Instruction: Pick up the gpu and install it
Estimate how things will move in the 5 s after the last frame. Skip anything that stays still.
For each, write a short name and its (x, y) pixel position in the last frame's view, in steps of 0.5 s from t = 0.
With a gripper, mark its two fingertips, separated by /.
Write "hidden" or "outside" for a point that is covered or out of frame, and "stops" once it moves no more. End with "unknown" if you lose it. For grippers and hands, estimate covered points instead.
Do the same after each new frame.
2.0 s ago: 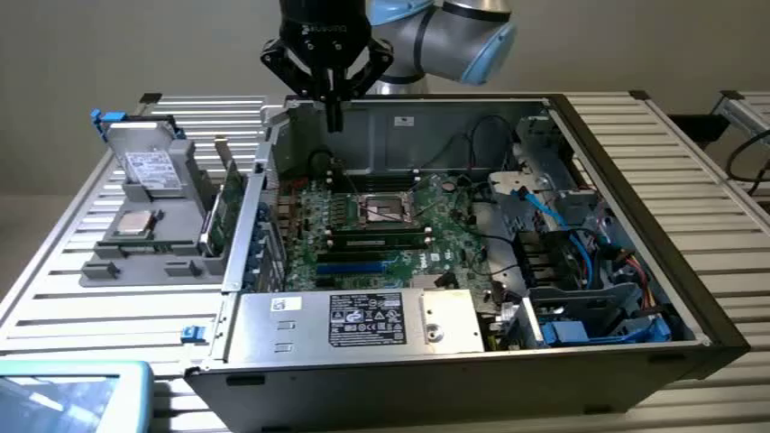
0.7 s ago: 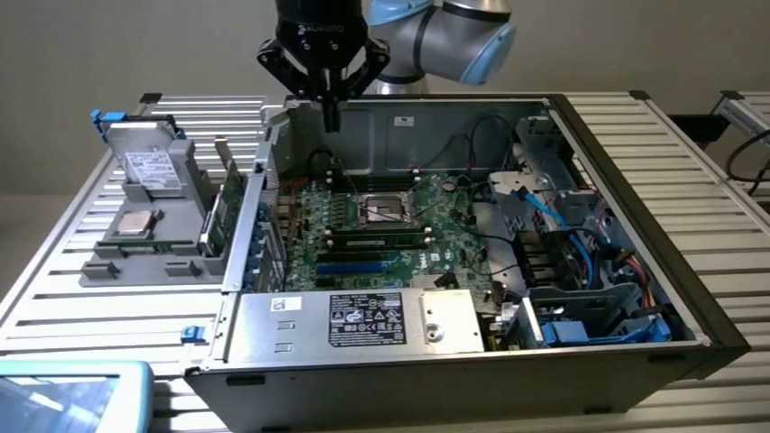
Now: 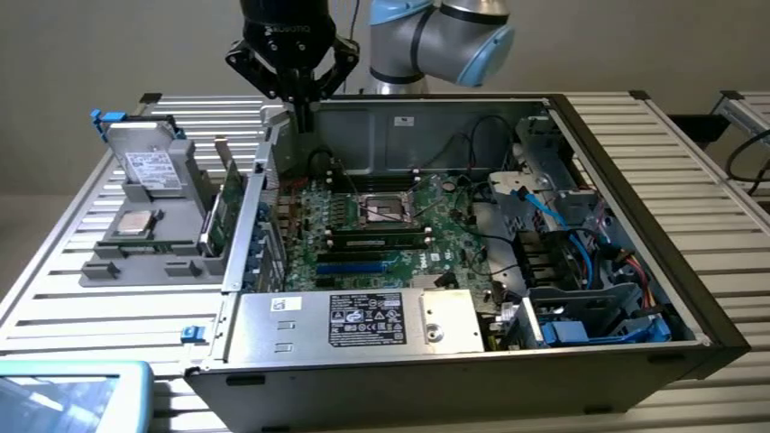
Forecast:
gripper: (305, 127)/(304, 127) (285, 127)/(284, 127) (265, 128)/(263, 128) (245, 129)/(243, 129) (224, 130)/(223, 130) (204, 132)/(202, 132) (190, 137)/(188, 137) (192, 143)/(190, 143) stops

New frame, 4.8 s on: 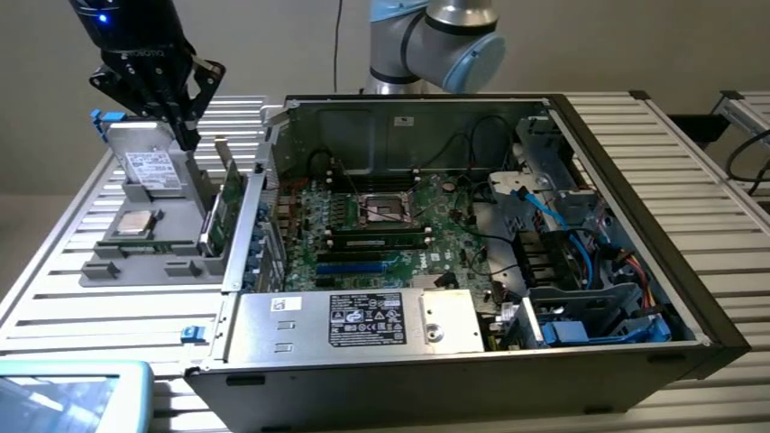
gripper: (192, 144)/(191, 144) (195, 145)/(188, 145) (203, 144)/(179, 145) (201, 145)/(172, 146) (199, 145)/(170, 146) (200, 147)/(172, 148) (202, 153)/(175, 154) (204, 159)/(177, 160) (206, 162)/(179, 163) (206, 163)/(179, 163) (208, 168)/(181, 169)

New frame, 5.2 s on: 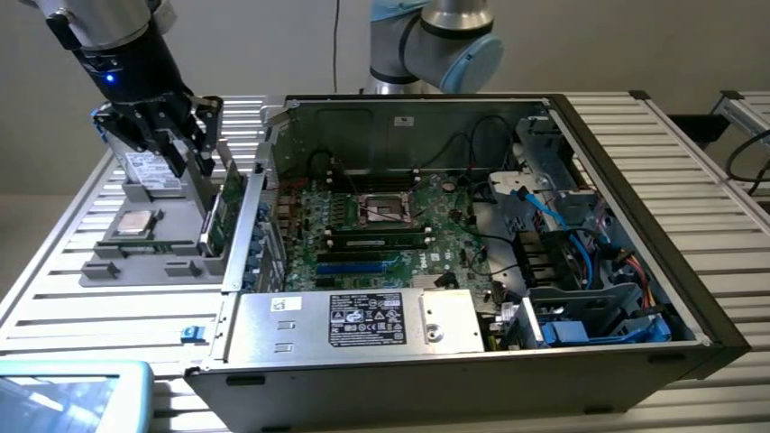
gripper: (209, 170)/(182, 171) (210, 176)/(184, 177) (211, 179)/(185, 180) (212, 182)/(187, 183) (213, 187)/(188, 188) (216, 189)/(192, 191) (218, 194)/(194, 195) (219, 197)/(195, 198) (221, 198)/(196, 199) (222, 201)/(198, 203) (226, 205)/(202, 207)

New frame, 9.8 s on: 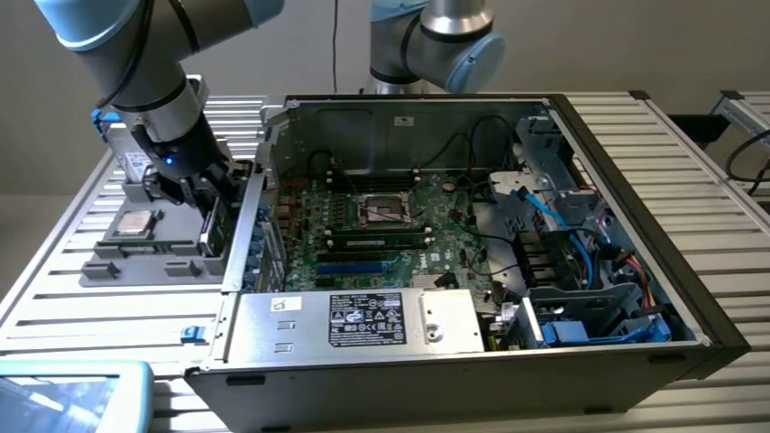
green graphics card: (223, 206) (223, 206) (223, 206) (224, 207) (223, 206) (223, 205) (220, 199) (214, 190) (209, 181) (204, 172) (199, 160)
gripper: (235, 215)/(212, 216) (236, 215)/(212, 216) (236, 215)/(212, 216) (234, 216)/(216, 217) (231, 216)/(218, 217) (231, 216)/(218, 217) (228, 209)/(215, 209) (224, 198)/(210, 199) (218, 187)/(205, 187) (213, 175)/(199, 175) (206, 162)/(192, 163)

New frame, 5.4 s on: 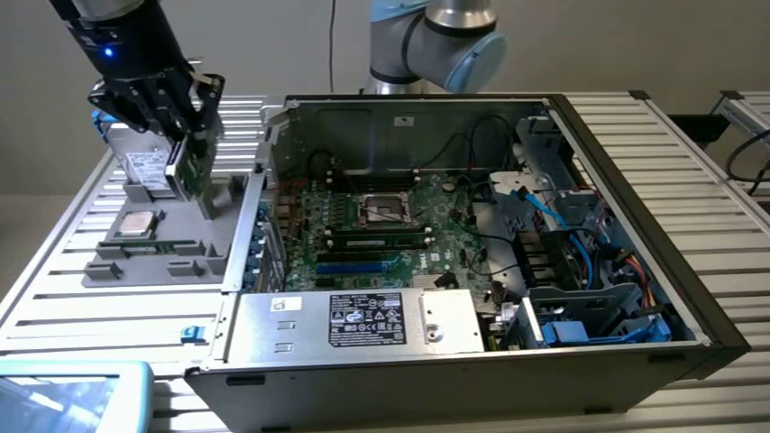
green graphics card: (195, 149) (192, 134) (194, 119) (202, 103) (215, 96) (231, 95) (246, 94) (260, 93) (273, 92) (292, 91) (304, 91)
gripper: (201, 152)/(186, 152) (196, 137)/(180, 138) (197, 120)/(181, 121) (207, 103)/(191, 103) (223, 96)/(206, 97) (239, 95)/(222, 96) (258, 94)/(241, 94) (268, 93)/(251, 93) (281, 91)/(263, 91) (301, 90)/(284, 90) (323, 90)/(306, 90)

